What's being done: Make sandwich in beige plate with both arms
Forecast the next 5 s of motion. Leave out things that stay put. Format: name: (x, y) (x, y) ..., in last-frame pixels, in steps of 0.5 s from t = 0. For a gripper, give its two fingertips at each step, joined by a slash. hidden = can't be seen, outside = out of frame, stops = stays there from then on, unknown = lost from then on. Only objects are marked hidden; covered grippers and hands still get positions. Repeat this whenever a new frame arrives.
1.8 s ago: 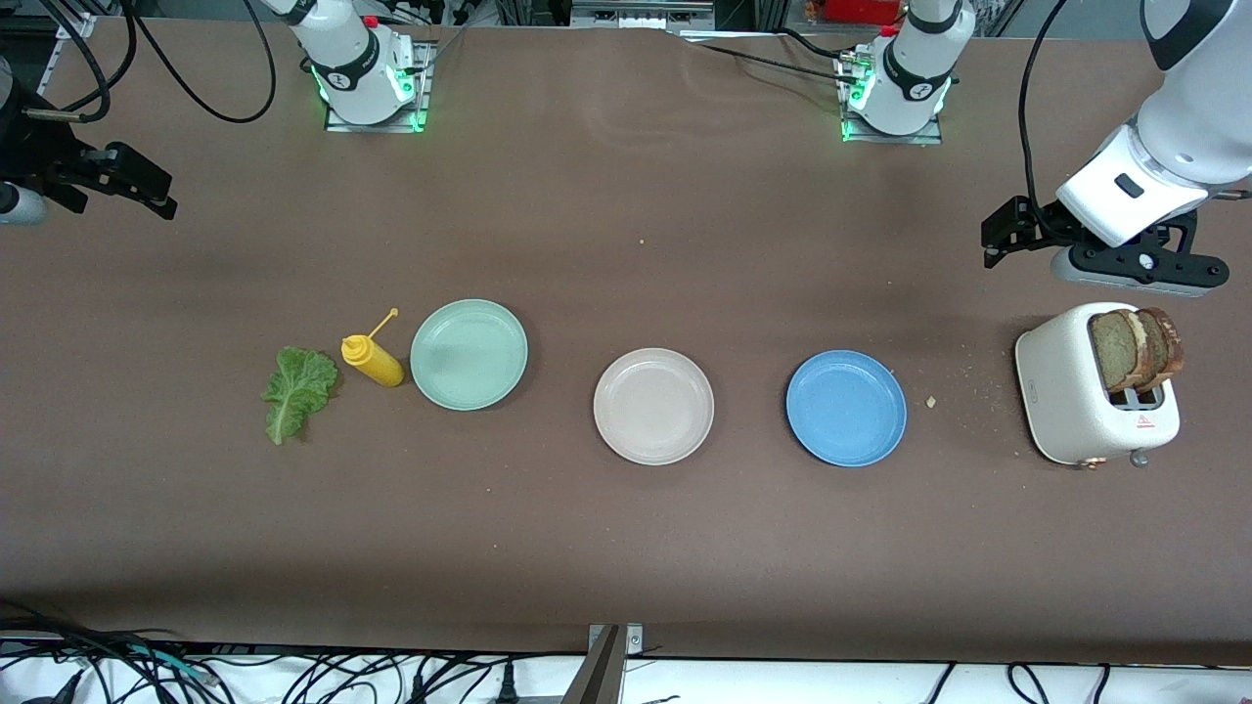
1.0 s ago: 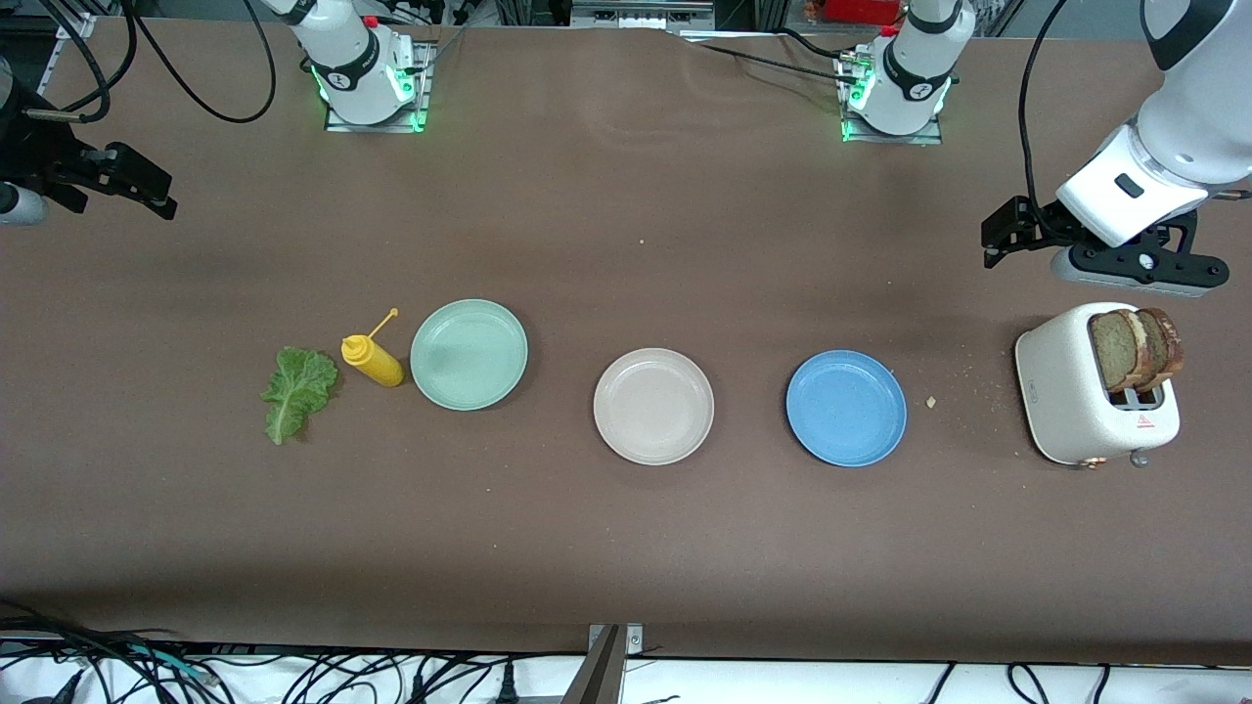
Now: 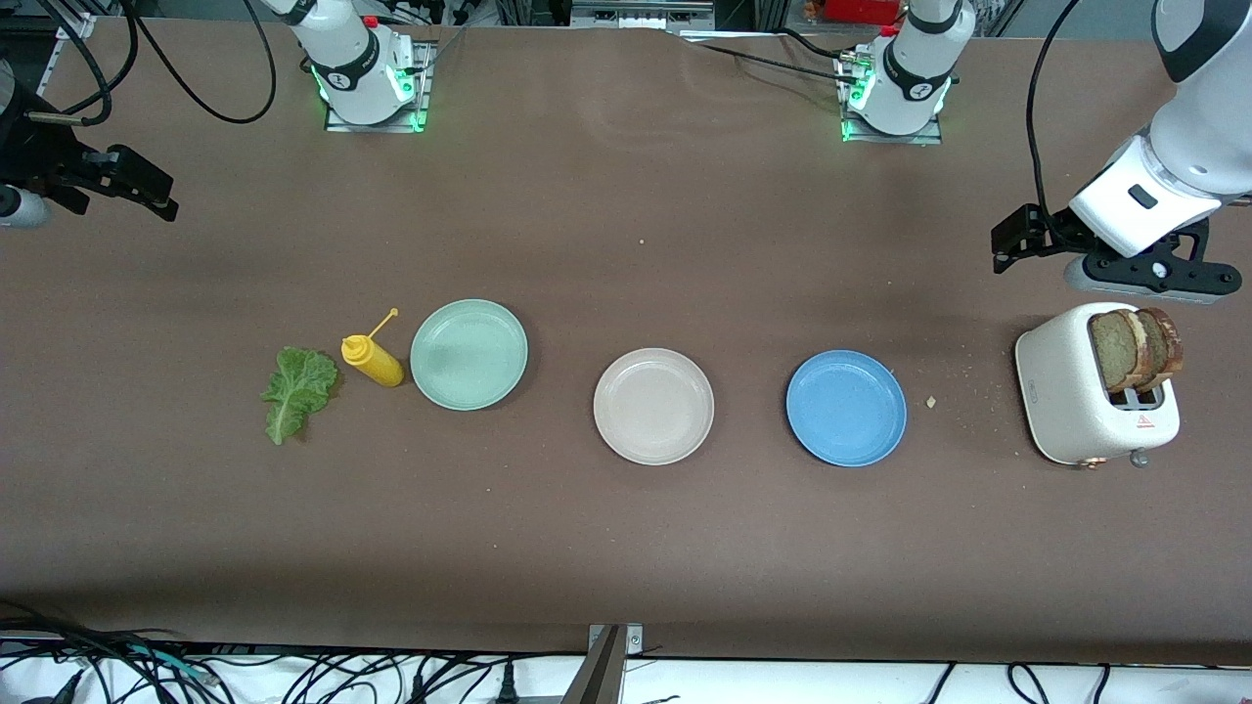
light brown bread slice: (1115, 352) (1115, 352) (1115, 352) (1115, 352) (1115, 352) (1115, 352) (1118, 349) (1126, 341) (1017, 340) (870, 343) (738, 370)
robot's left gripper: (999, 265)/(1077, 275) (1030, 285)/(1107, 289) (1102, 328)/(1175, 324) (1113, 350)/(1180, 345) (1097, 342)/(1156, 338) (1111, 338)/(1127, 338) (1126, 337)/(1132, 337) (1181, 315)/(1188, 316) (1041, 314)/(1046, 316) (893, 322)/(896, 324) (754, 358)/(757, 359)

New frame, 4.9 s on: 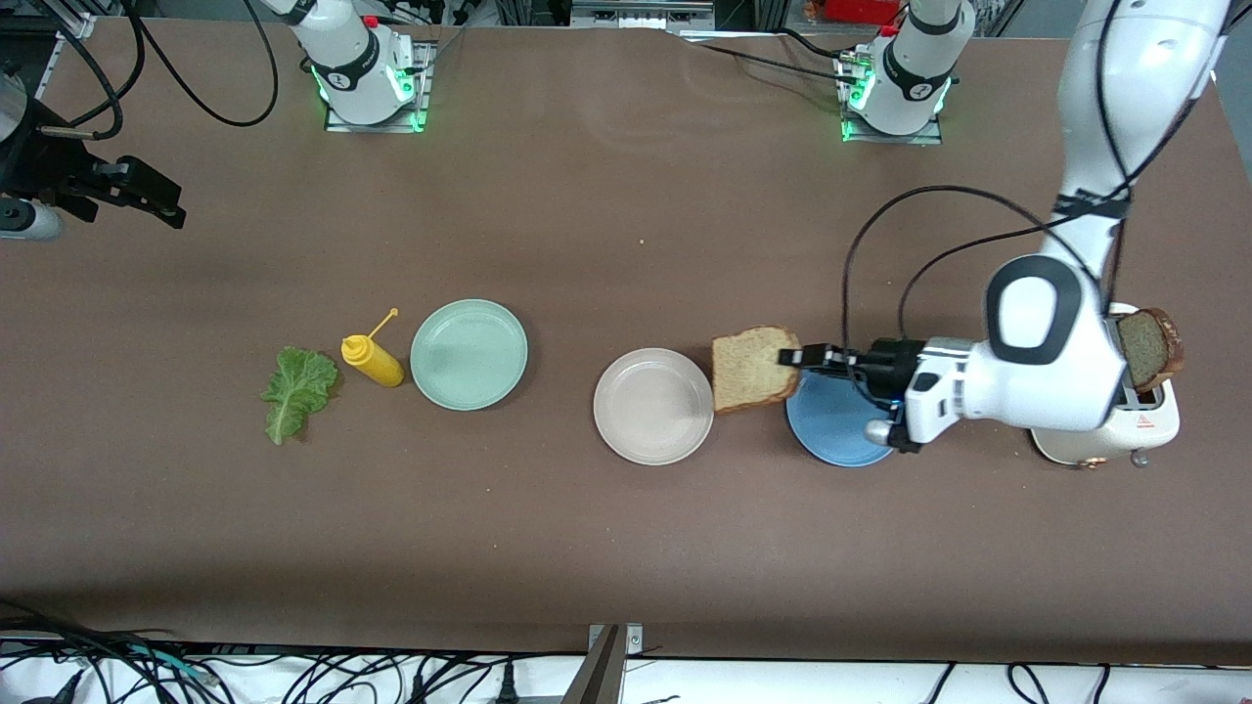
light brown bread slice: (755, 370) (670, 374) (652, 381) (653, 388) (659, 396) stops
robot's left gripper: (778, 354)/(781, 355) (692, 360)/(695, 362) (674, 369)/(676, 371) (679, 375)/(680, 378) (681, 375)/(694, 394) (745, 378)/(764, 410) (817, 353)/(855, 387) (907, 310)/(967, 340) (976, 255)/(1051, 277) (982, 244)/(1061, 265) (1008, 235)/(1087, 252)
robot's right gripper: (96, 214)/(177, 221) (97, 216)/(178, 222) (99, 217)/(179, 223) (99, 217)/(179, 224) (99, 218)/(179, 225) (98, 219)/(179, 225) (102, 220)/(182, 225) (131, 225)/(207, 224) (179, 260)/(244, 228) (204, 307)/(247, 248) (238, 342)/(258, 276)

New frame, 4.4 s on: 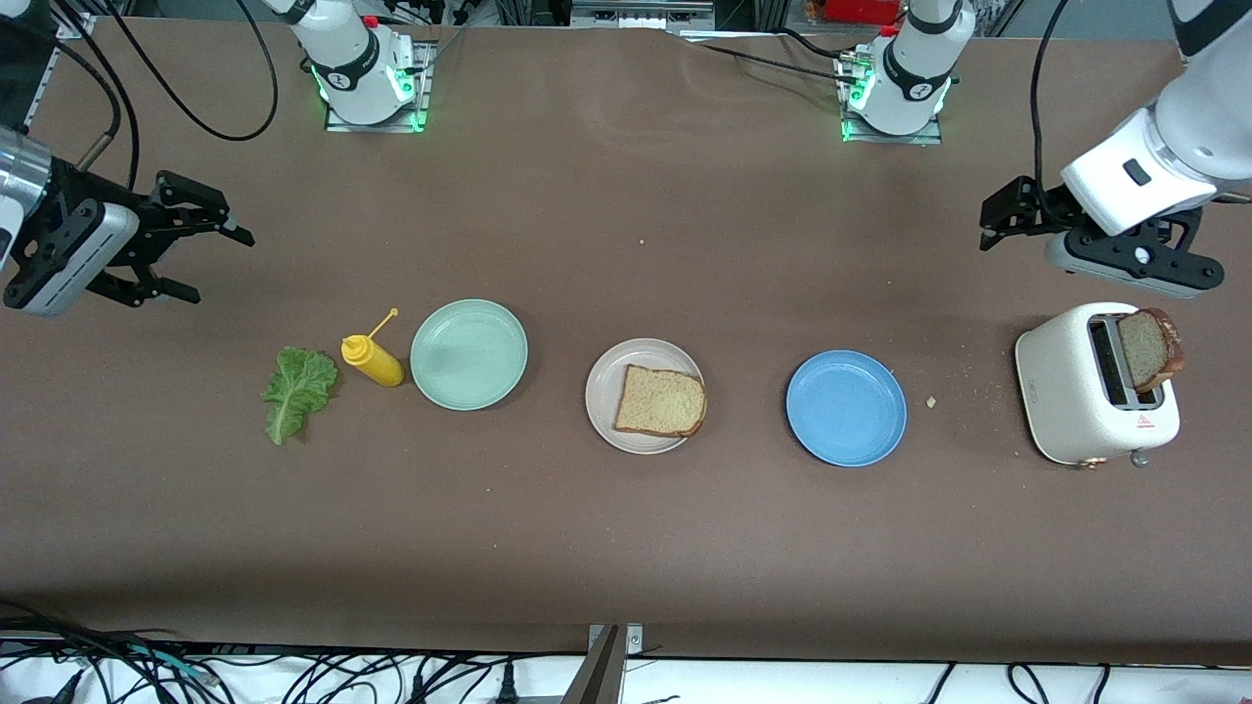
yellow mustard bottle: (372, 360) (372, 360) (372, 360) (372, 360) (372, 360) (372, 360) (372, 360) (374, 362) (375, 363) (367, 376) (353, 391)
robot's left gripper: (987, 243)/(1065, 264) (1005, 234)/(1084, 252) (1006, 233)/(1085, 250) (1007, 233)/(1086, 250) (1008, 231)/(1086, 248) (1014, 232)/(1091, 248) (1013, 232)/(1091, 248) (1014, 233)/(1092, 248) (1015, 233)/(1092, 248) (1030, 235)/(1107, 249) (1029, 235)/(1107, 249)
robot's right gripper: (199, 294)/(249, 242) (223, 333)/(250, 267) (270, 351)/(282, 287) (301, 366)/(309, 308) (322, 373)/(329, 319) (340, 377)/(347, 324) (354, 381)/(361, 329) (376, 385)/(383, 334) (386, 380)/(389, 356) (387, 379)/(388, 375) (368, 393)/(368, 391)

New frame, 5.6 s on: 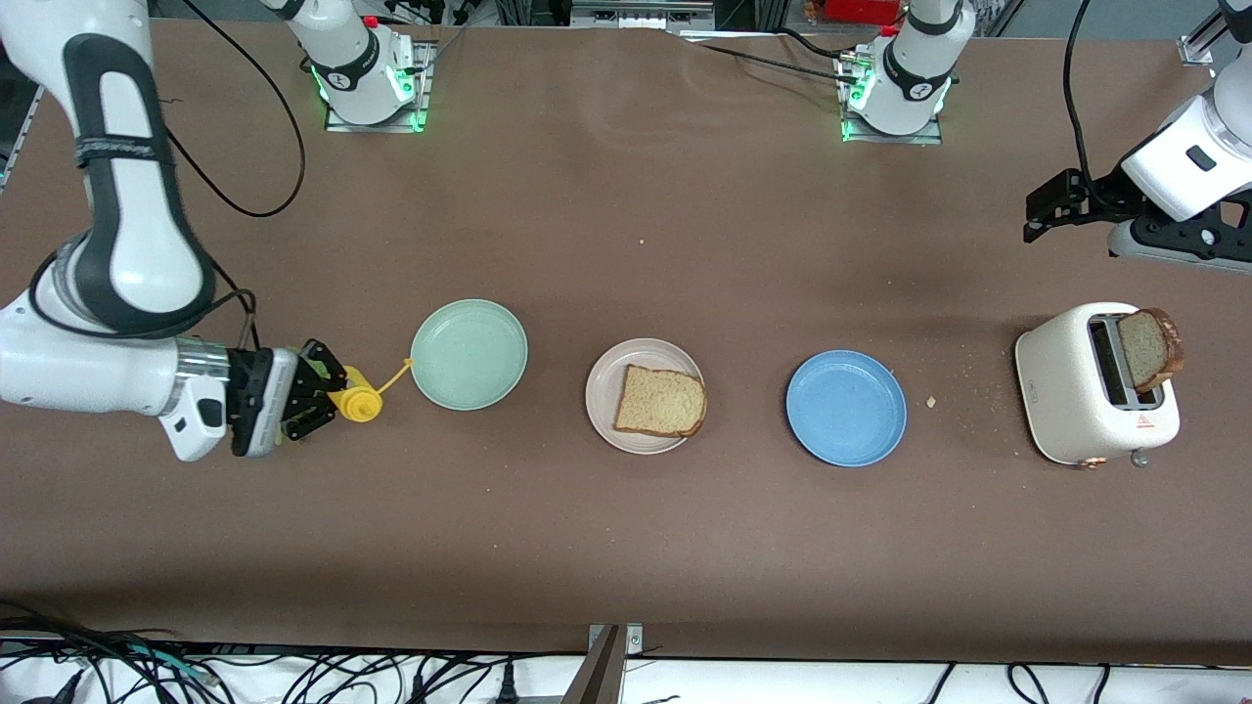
yellow mustard bottle: (354, 397) (415, 394) (459, 369) (493, 361) (513, 358) (517, 360) (503, 361) (477, 360) (443, 360) (391, 350) (358, 346)
robot's right gripper: (367, 398)/(367, 396) (412, 394)/(413, 392) (473, 374)/(473, 372) (506, 369)/(506, 367) (518, 362)/(518, 361) (520, 367)/(519, 365) (509, 368)/(509, 366) (502, 360)/(503, 358) (445, 361)/(446, 359) (407, 355)/(407, 353) (367, 347)/(367, 345)

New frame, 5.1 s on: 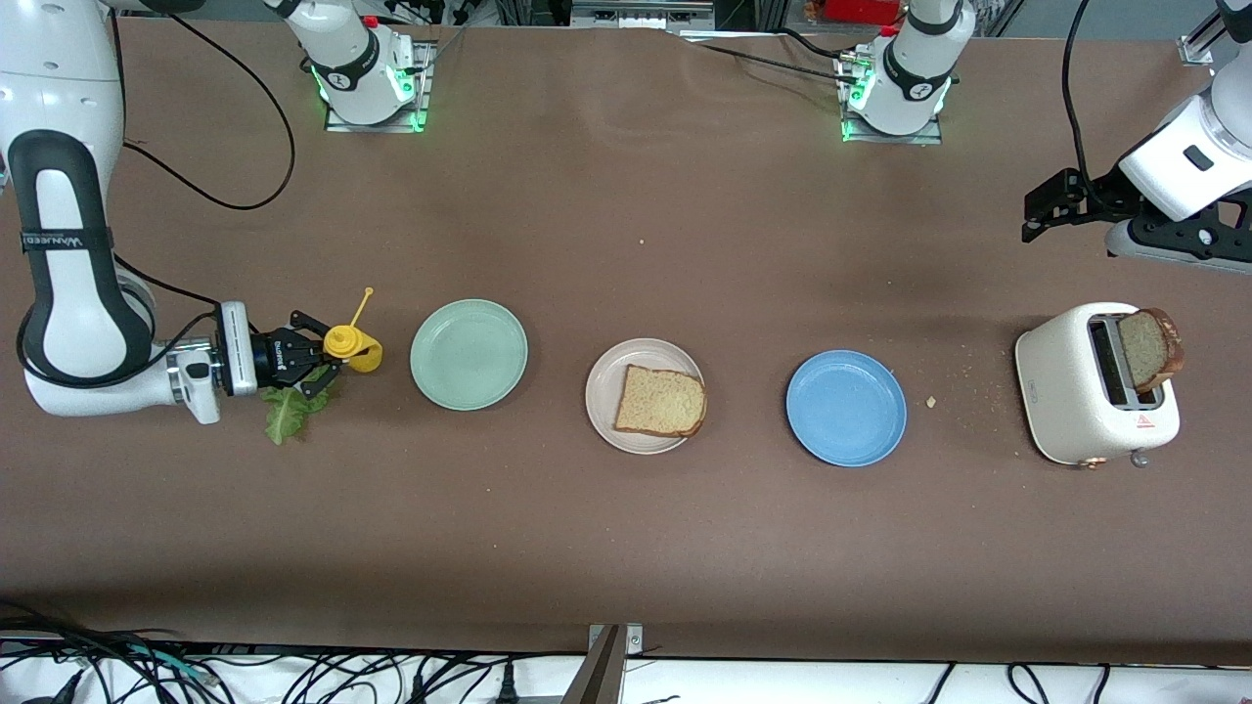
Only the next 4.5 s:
robot's right gripper: (368, 348)/(368, 346) (378, 348)/(377, 346) (380, 351)/(379, 349) (381, 356)/(380, 350) (362, 383)/(355, 340) (298, 382)/(290, 326) (220, 366)/(228, 310) (175, 347)/(209, 307) (187, 350)/(237, 336) (232, 352)/(286, 357)

